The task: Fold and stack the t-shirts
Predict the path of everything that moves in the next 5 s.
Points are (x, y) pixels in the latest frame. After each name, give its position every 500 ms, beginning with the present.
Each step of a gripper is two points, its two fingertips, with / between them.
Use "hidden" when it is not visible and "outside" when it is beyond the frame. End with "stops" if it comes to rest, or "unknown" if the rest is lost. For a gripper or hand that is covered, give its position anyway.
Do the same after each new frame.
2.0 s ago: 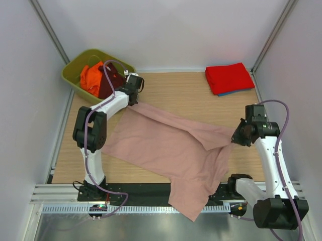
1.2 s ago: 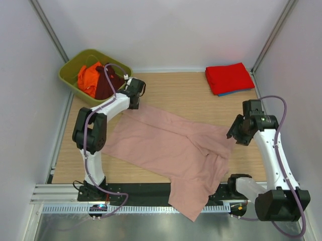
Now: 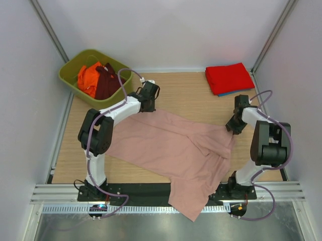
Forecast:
pink t-shirt: (174, 149) (181, 142) (185, 139) stops
robot's left gripper: (149, 109)/(150, 109) (152, 105)/(153, 105) (152, 106)/(153, 106) (157, 109)/(158, 109) stops
robot's right gripper: (230, 131)/(234, 134) (235, 114)/(235, 114) (231, 110)/(240, 115) (214, 134)/(219, 136) (213, 136)/(217, 137) (216, 135)/(216, 135) (212, 136)/(212, 136) (208, 142)/(208, 142) (214, 118)/(220, 122) (226, 110)/(230, 113) (231, 112)/(235, 115)

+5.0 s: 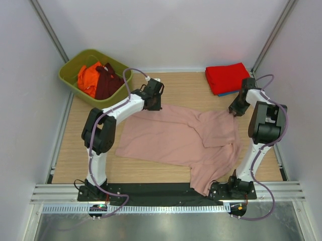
robot's left gripper: (157, 109)/(158, 109) (153, 107)/(153, 107) (149, 105)/(149, 105) (150, 106)/(151, 106) (189, 127)/(194, 127) (201, 138)/(206, 138) (205, 140)/(209, 140) (210, 138)/(211, 138) (211, 138)/(211, 138) (209, 137)/(209, 137) (207, 138)/(207, 138)
robot's right gripper: (231, 112)/(235, 115) (236, 113)/(236, 113) (236, 112)/(237, 112) (239, 116)/(247, 122) (231, 132)/(238, 138) (231, 134)/(237, 138) (231, 135)/(236, 139) (232, 136)/(239, 141) (234, 137)/(234, 137) (235, 135)/(235, 135) (234, 141)/(234, 141)

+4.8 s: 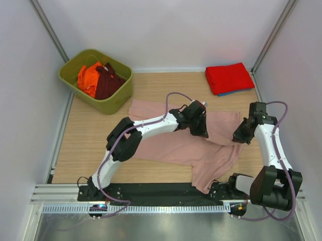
pink t-shirt: (185, 139) (185, 139) (185, 139) (185, 139) (185, 139) (189, 136) (193, 133) stops
robot's left gripper: (208, 137)/(208, 137) (206, 140)/(207, 140) (188, 119)/(196, 119) (162, 105)/(166, 104) (154, 104)/(158, 104) (150, 104)/(154, 104) (145, 104)/(148, 104) (142, 105)/(149, 104) (144, 107)/(153, 107) (127, 148)/(136, 144) (130, 152)/(137, 148)
robot's right gripper: (234, 141)/(234, 141) (234, 143)/(236, 144) (235, 119)/(244, 126) (233, 116)/(240, 121) (237, 113)/(240, 116) (242, 109)/(242, 109) (241, 101)/(241, 101) (241, 101)/(250, 107) (248, 101)/(261, 110) (214, 119)/(229, 126) (215, 126)/(230, 132)

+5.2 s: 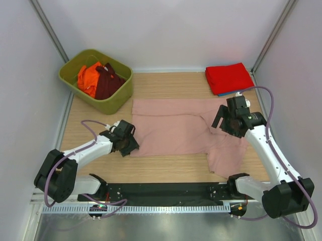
pink t-shirt: (195, 132) (195, 132) (195, 132) (195, 132) (195, 132) (195, 132) (195, 132) (195, 132) (194, 132) (193, 129) (193, 123)
robot's left gripper: (131, 152)/(137, 148) (138, 154)/(140, 152) (137, 155)/(139, 154) (135, 158)/(136, 157) (128, 163)/(132, 161) (130, 165)/(136, 161) (131, 163)/(136, 159) (135, 159)/(135, 158) (131, 157)/(131, 157) (129, 152)/(129, 152) (130, 133)/(130, 133)
robot's right gripper: (214, 126)/(230, 133) (217, 125)/(230, 132) (238, 153)/(246, 162) (237, 157)/(243, 165) (236, 157)/(242, 165) (236, 157)/(241, 163) (236, 157)/(240, 163) (237, 158)/(238, 160) (237, 159)/(237, 159) (242, 141)/(242, 141) (242, 126)/(242, 126)

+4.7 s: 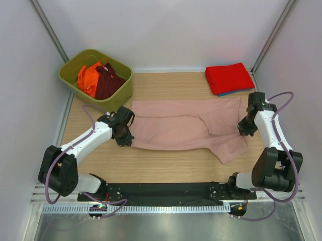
pink t-shirt: (193, 127) (193, 121) (192, 118) (191, 117) (191, 116) (191, 116) (191, 116) (191, 116) (191, 116) (191, 117) (191, 121)
robot's left gripper: (129, 145)/(129, 145) (131, 126)/(131, 126) (127, 117)/(127, 117) (129, 114)/(129, 114) (130, 113)/(131, 112) (125, 116)/(134, 114) (130, 129)/(138, 129) (128, 135)/(136, 136) (125, 134)/(136, 135) (131, 130)/(138, 130) (134, 131)/(134, 131)
robot's right gripper: (242, 135)/(242, 135) (242, 121)/(242, 121) (237, 116)/(237, 116) (237, 114)/(237, 114) (236, 114)/(237, 114) (238, 105)/(247, 113) (246, 127)/(252, 134) (244, 129)/(248, 134) (244, 134)/(246, 136) (244, 134)/(245, 135) (247, 136)/(247, 136)

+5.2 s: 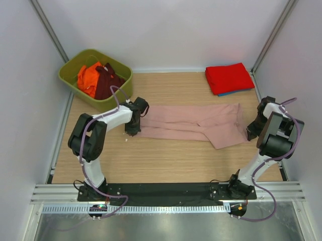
robot's left gripper: (131, 135)/(132, 135) (124, 136)/(133, 136) (132, 128)/(139, 127) (133, 130)/(140, 130) (132, 131)/(139, 131) (132, 130)/(140, 129) (127, 131)/(134, 131) (128, 134)/(132, 134) (125, 132)/(131, 132) (129, 120)/(134, 120) (128, 120)/(133, 120)
robot's right gripper: (250, 140)/(250, 140) (247, 129)/(255, 134) (231, 128)/(238, 133) (231, 130)/(239, 135) (233, 126)/(233, 126) (229, 117)/(236, 122) (231, 127)/(239, 131) (237, 126)/(244, 132) (230, 126)/(238, 131) (228, 126)/(235, 131) (228, 125)/(235, 130)

